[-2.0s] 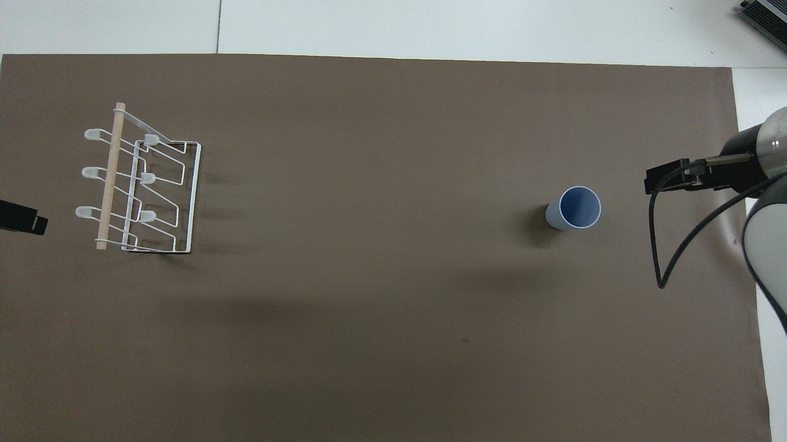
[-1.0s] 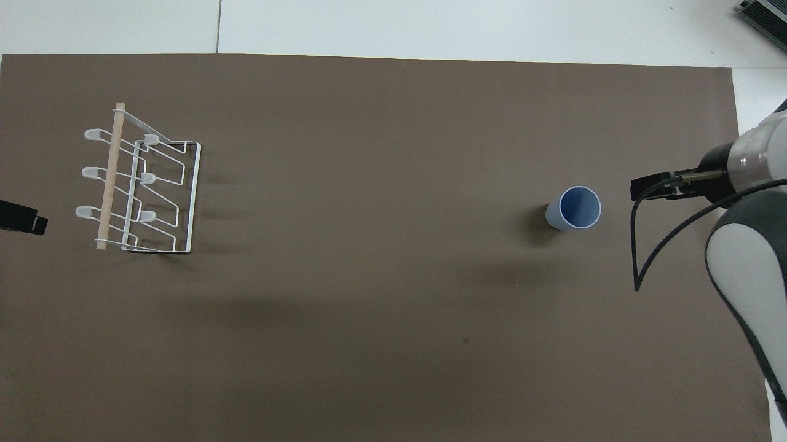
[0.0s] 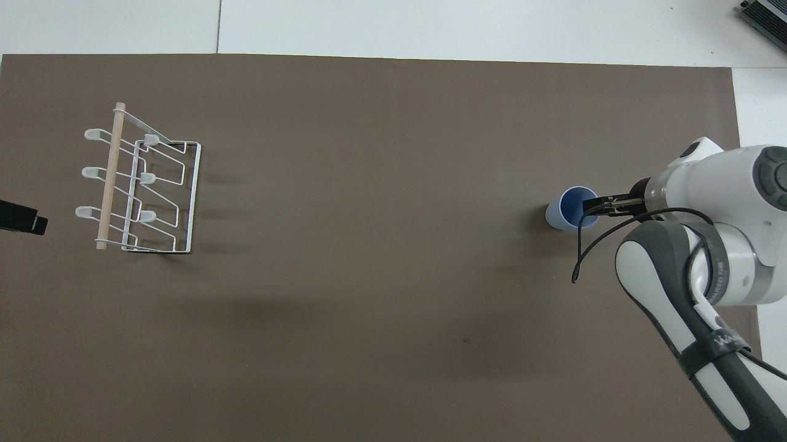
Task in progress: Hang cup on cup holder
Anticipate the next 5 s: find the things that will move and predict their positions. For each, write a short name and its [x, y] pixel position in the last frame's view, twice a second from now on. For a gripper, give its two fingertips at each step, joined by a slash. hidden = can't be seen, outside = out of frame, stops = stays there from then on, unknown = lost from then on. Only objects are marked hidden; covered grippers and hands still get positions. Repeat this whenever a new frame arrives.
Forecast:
blue plastic cup: [573, 209] [573, 209] [574, 209] [578, 214] [591, 204] [611, 187] [623, 176] [613, 206] [518, 234] [429, 254] [334, 273]
robot's left gripper: [37, 225]/outside [37, 225]/outside [37, 225]/outside [37, 225]/outside [37, 225]/outside [37, 225]/outside [32, 225]/outside [30, 225]/outside [25, 222]/outside [47, 224]/[1, 188] [79, 237]/[58, 179]
robot's right gripper: [634, 206]/[587, 209] [627, 209]/[581, 212] [615, 215]/[584, 216] [599, 214]/[596, 214] [612, 211]/[610, 211] [639, 184]/[636, 184] [654, 177]/[651, 177] [646, 205]/[642, 205] [530, 227]/[527, 228] [454, 251]/[451, 251] [362, 276]/[359, 276]

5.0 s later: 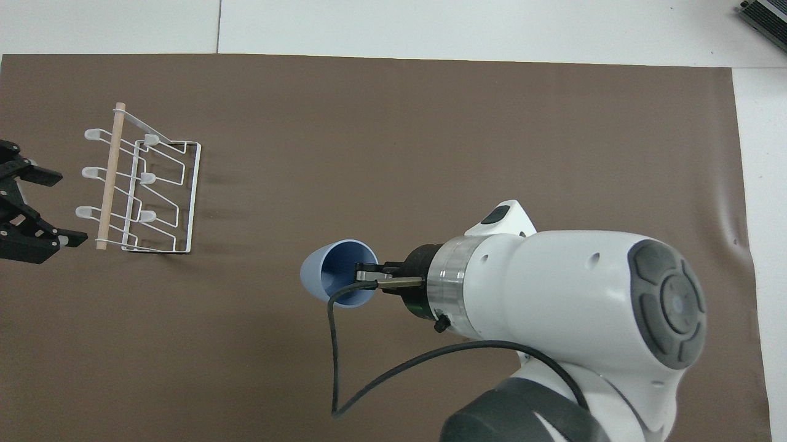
blue plastic cup: [338, 273] [284, 272] [236, 262] [224, 253] [224, 251] [224, 250] [220, 248] [189, 240] [134, 227] [104, 206] [103, 179]
robot's left gripper: [78, 236]/[54, 180] [111, 250]/[109, 184] [173, 276]/[182, 208] [193, 277]/[200, 208] [219, 284]/[226, 218] [222, 279]/[228, 221] [218, 277]/[224, 220] [190, 269]/[194, 213] [112, 253]/[111, 198] [79, 235]/[69, 180] [79, 211]/[64, 157]
robot's right gripper: [368, 276]/[365, 275] [316, 285]/[313, 284] [261, 286]/[258, 283] [250, 273]/[247, 271] [250, 274]/[247, 271] [251, 273]/[248, 270] [260, 275]/[246, 260] [275, 283]/[241, 246] [291, 266]/[262, 246] [370, 239]/[357, 240] [488, 217]/[474, 221]

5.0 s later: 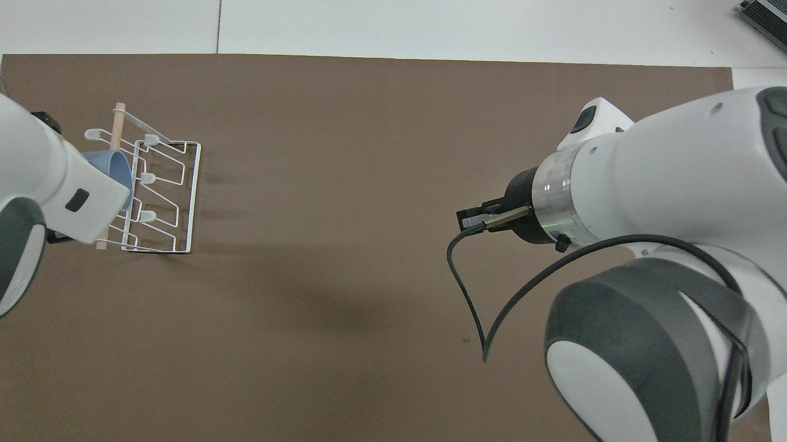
blue plastic cup: [103, 179] hidden hidden [86, 155] [87, 152] [94, 144] [102, 135] [105, 133] hidden hidden hidden
robot's left gripper: [76, 212]/[61, 158] [94, 200]/[82, 148] [85, 192]/[79, 142] [87, 187]/[83, 141] [91, 182]/[88, 136] [97, 171]/[94, 125] [104, 157]/[102, 112] [106, 153]/[105, 109] [107, 157]/[104, 102] [89, 169]/[68, 109] [115, 219]/[69, 166]
robot's right gripper: [480, 218]/[466, 221] [577, 220]/[558, 226] [645, 226]/[618, 230] [663, 269]/[634, 272] [692, 256]/[664, 260] [690, 253]/[659, 259] [684, 253]/[654, 260] [695, 253]/[663, 260] [701, 250]/[654, 260] stops

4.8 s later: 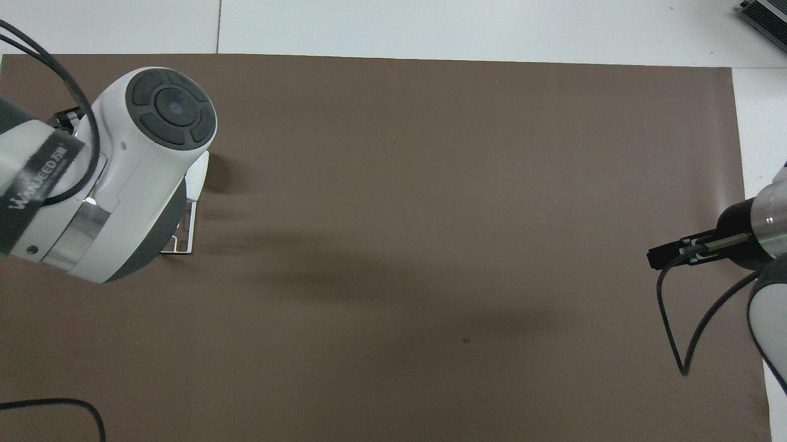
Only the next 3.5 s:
robot's left gripper: [102, 202]/[63, 146] [104, 227]/[46, 182] [113, 225]/[43, 204] [82, 223]/[7, 213] [79, 220]/[6, 216] [83, 214]/[9, 215] [71, 206]/outside [75, 211]/[1, 208]
robot's right gripper: [701, 249]/[653, 260] [709, 244]/[650, 257] [716, 228]/[655, 240] [719, 222]/[655, 228] [723, 219]/[659, 224] stops

